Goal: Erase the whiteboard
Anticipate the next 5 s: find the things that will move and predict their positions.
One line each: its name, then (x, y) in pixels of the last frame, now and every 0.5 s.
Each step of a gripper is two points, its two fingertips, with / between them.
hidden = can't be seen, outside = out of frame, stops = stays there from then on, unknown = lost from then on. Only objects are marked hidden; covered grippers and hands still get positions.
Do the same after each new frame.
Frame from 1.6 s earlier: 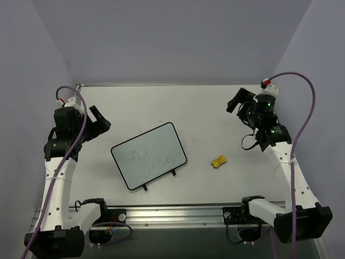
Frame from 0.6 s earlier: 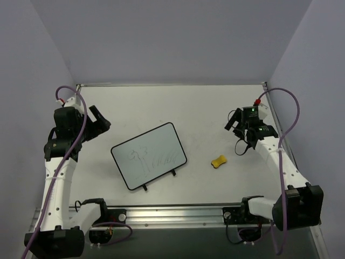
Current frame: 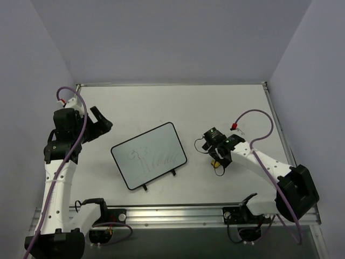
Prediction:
yellow bone-shaped eraser: (219, 161) (219, 161) (219, 161) (218, 161) (213, 154) (208, 143) (169, 142) hidden hidden hidden hidden
robot's left gripper: (95, 132)/(111, 124) (96, 132)/(112, 124) (96, 132)/(112, 124) (96, 132)/(112, 124) (96, 132)/(112, 124) (97, 132)/(113, 124) (93, 148)/(106, 135) (99, 149)/(109, 136) (104, 150)/(112, 139) (109, 154)/(114, 146) (114, 156)/(117, 152)
robot's right gripper: (208, 150)/(220, 160) (220, 155)/(228, 167) (218, 155)/(226, 166) (211, 155)/(218, 164) (215, 158)/(217, 161) (205, 141)/(208, 143) (166, 147)/(170, 146) (163, 148)/(167, 147) (161, 150)/(165, 149) (157, 154)/(161, 152) (147, 158)/(151, 156)

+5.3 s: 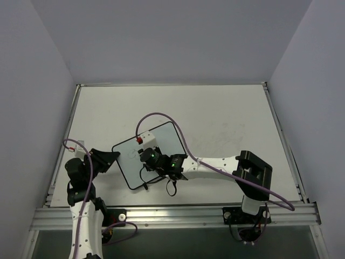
yellow bone-shaped eraser: hidden hidden hidden hidden hidden hidden hidden hidden hidden (143, 164) (140, 171)
robot's right gripper: (145, 159)/(149, 157) (139, 163)/(143, 160) (130, 164)/(134, 161) (129, 162)/(133, 160) (130, 161)/(133, 158) (147, 145)/(151, 143) (129, 154)/(133, 152) (137, 163)/(141, 161) (154, 156)/(158, 155) (133, 178)/(137, 176) (137, 177)/(141, 175)

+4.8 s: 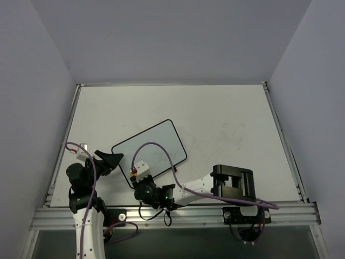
black-framed whiteboard: (150, 154) (153, 149) (155, 146) (155, 146) (155, 146) (155, 146) (154, 145) stops
yellow bone-shaped eraser: (139, 173) (143, 167) (146, 163) (146, 163) (146, 163) (148, 159) (154, 155) (163, 149) (174, 144) (171, 142) (161, 142)
robot's left gripper: (116, 159)/(122, 154) (117, 159)/(122, 155) (117, 155)/(121, 151) (126, 153)/(129, 151) (125, 151)/(127, 151) stops
robot's right gripper: (135, 179)/(138, 177) (142, 171)/(146, 169) (142, 170)/(146, 168) (142, 170)/(146, 168) (142, 170)/(146, 168) (143, 165)/(147, 163) (148, 163)/(152, 162) (158, 153)/(162, 153) (169, 149)/(173, 150) (170, 148)/(174, 149) (152, 148)/(156, 148)

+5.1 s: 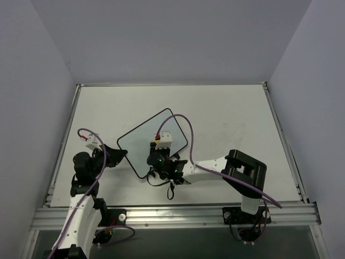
yellow bone-shaped eraser: (158, 142) (170, 141) (178, 141) (173, 141) (158, 142) (142, 145) (132, 147) (139, 143) (158, 139) (170, 139) (177, 141)
robot's right gripper: (152, 148)/(156, 148) (161, 145)/(165, 145) (173, 143)/(177, 144) (176, 144)/(179, 144) (153, 144)/(157, 143) (141, 148)/(145, 147) (127, 150)/(131, 148) (136, 142)/(139, 142) (156, 139)/(159, 139) (168, 139)/(171, 139) (176, 140)/(179, 141)

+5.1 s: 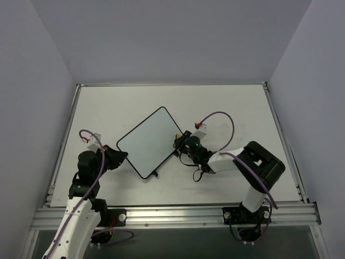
yellow bone-shaped eraser: (178, 141) (158, 139) (131, 145) (139, 139) (164, 135) (175, 137) (173, 137) (144, 134) (148, 135) (160, 132) (139, 138)
robot's right gripper: (176, 140)/(179, 141) (155, 139)/(158, 139) (126, 147)/(129, 145) (136, 140)/(140, 139) (163, 134)/(166, 135) (174, 137)/(177, 138) (173, 136)/(176, 137) (134, 137)/(138, 137) (127, 144)/(130, 143) (158, 132)/(161, 132) (127, 139)/(130, 138)

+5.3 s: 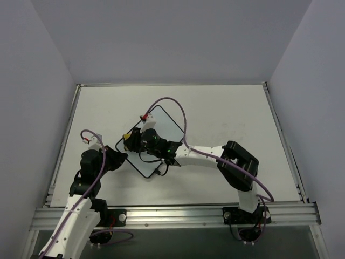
yellow bone-shaped eraser: (127, 142) (163, 130) (174, 131) (170, 132) (159, 130) (172, 129) (171, 128) (166, 126) (174, 127) (168, 123) (168, 124)
robot's right gripper: (125, 142)/(129, 142) (163, 129)/(166, 129) (172, 132)/(175, 133) (172, 133)/(175, 133) (150, 131)/(154, 131) (172, 130)/(175, 131) (166, 124)/(169, 125) (161, 124)/(164, 125) (176, 133)/(179, 134) (156, 119)/(158, 120) (170, 127)/(172, 128)

